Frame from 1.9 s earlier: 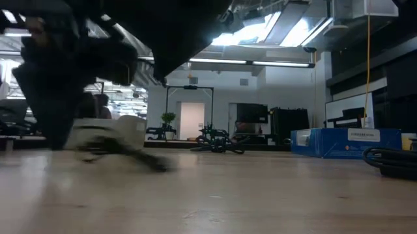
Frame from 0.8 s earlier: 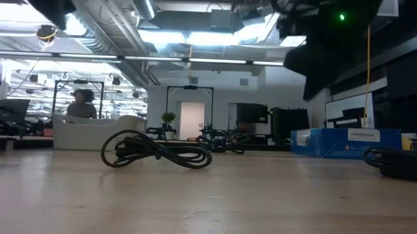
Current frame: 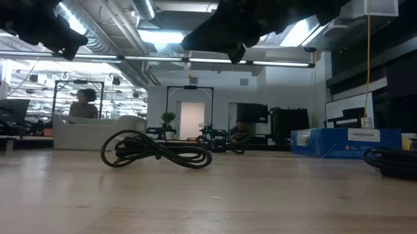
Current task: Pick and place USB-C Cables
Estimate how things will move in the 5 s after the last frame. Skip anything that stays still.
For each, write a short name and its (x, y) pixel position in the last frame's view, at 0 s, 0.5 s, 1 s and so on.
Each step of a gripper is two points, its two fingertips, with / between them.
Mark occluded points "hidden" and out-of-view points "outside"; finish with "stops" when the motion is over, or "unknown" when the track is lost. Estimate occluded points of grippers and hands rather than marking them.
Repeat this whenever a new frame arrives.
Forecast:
black looped USB-C cable: (156, 150) (156, 150) (156, 150) (150, 118) (144, 86) (116, 68) hidden hidden hidden hidden hidden
robot's right gripper: (181, 46)/(182, 47) (177, 59)/(181, 71) (172, 127)/(175, 132) (174, 166)/(177, 165) (152, 120)/(153, 120) (118, 68)/(118, 69) (113, 109)/(116, 110) (109, 81)/(116, 89) (148, 60)/(154, 70) (192, 74)/(196, 80) (216, 88)/(217, 92)

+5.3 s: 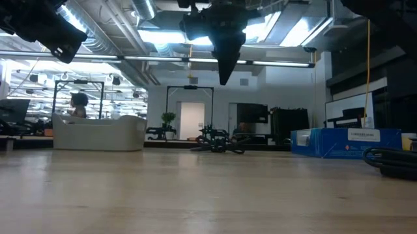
robot's right gripper: (222, 81)/(223, 86) (239, 79)/(237, 84) (371, 106)/(354, 114) (357, 70)/(341, 86) (329, 54)/(316, 70) (330, 53)/(317, 70) (330, 54)/(317, 70) (330, 54)/(317, 70) (330, 53)/(317, 70) (320, 54)/(309, 69) (277, 68)/(279, 76)

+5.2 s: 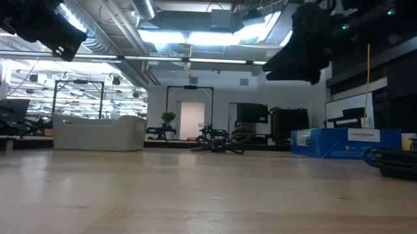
robot's left gripper: (84, 38)/(84, 38) (84, 38)/(84, 38) (84, 38)/(84, 38) (85, 37)/(85, 37) outside (114, 3)/(114, 3) (138, 22)/(138, 22) (145, 31)/(145, 31) (147, 39)/(147, 39) stops
robot's right gripper: (262, 70)/(266, 79) (241, 41)/(245, 52) (245, 73)/(249, 84) (246, 71)/(249, 85) (268, 74)/(268, 94) (287, 29)/(280, 59) (293, 44)/(292, 59) (303, 61)/(306, 66) (313, 71)/(317, 76) (339, 102)/(344, 111) (398, 107)/(401, 121)

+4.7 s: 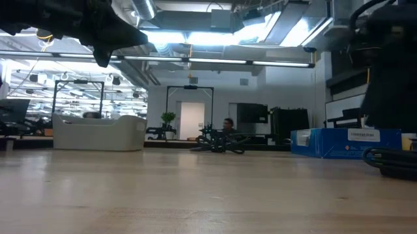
black bundled USB-C cable: (403, 163) (403, 163) (403, 164) (313, 116) (198, 65) (135, 77) hidden hidden hidden hidden hidden
robot's left gripper: (147, 39)/(147, 39) (147, 39)/(147, 39) (147, 39)/(147, 39) (148, 34)/(148, 34) (128, 53)/(128, 53) (126, 58)/(126, 58) (126, 59)/(126, 59) (125, 60)/(125, 60) (130, 62)/(130, 62) stops
robot's right gripper: (362, 113)/(367, 126) outside outside (305, 125)/(307, 124) (176, 55)/(178, 56) (124, 76)/(126, 78) (107, 87)/(116, 93) (114, 67)/(123, 78) (206, 86)/(209, 88) (226, 121)/(228, 124) (233, 146)/(234, 146)

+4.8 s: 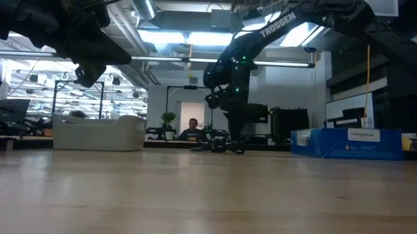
black looped USB-C cable: (220, 145) (220, 144) (199, 109) (160, 59) (139, 63) (121, 79) (90, 120) (95, 129) stops
robot's left gripper: (130, 61)/(130, 61) (130, 61)/(130, 61) (131, 61)/(131, 61) (130, 62)/(130, 62) (133, 57)/(133, 57) (137, 54)/(137, 54) (137, 54)/(137, 54) (137, 46)/(137, 46) (134, 31)/(134, 31) (136, 39)/(136, 39) (116, 25)/(116, 25)
robot's right gripper: (232, 142)/(234, 141) (235, 156)/(237, 156) (224, 126)/(224, 126) (153, 59)/(154, 59) (144, 71)/(145, 71) (124, 91)/(125, 92) (113, 90)/(120, 95) (141, 70)/(149, 78) (189, 67)/(195, 76) (258, 40)/(254, 53) (351, 11)/(329, 32)

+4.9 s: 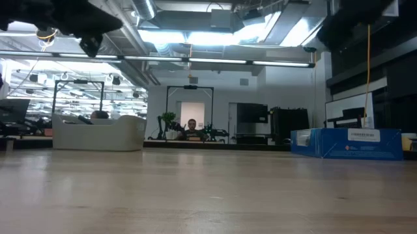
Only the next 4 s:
robot's left gripper: (122, 24)/(122, 24) (112, 32)/(112, 32) (112, 52)/(112, 52) (110, 54)/(110, 54) (110, 58)/(110, 58) stops
robot's right gripper: (332, 22)/(318, 41) (370, 20)/(347, 39) (382, 20)/(359, 38) (361, 51)/(343, 65) (358, 38)/(339, 52) (368, 34)/(346, 51) stops

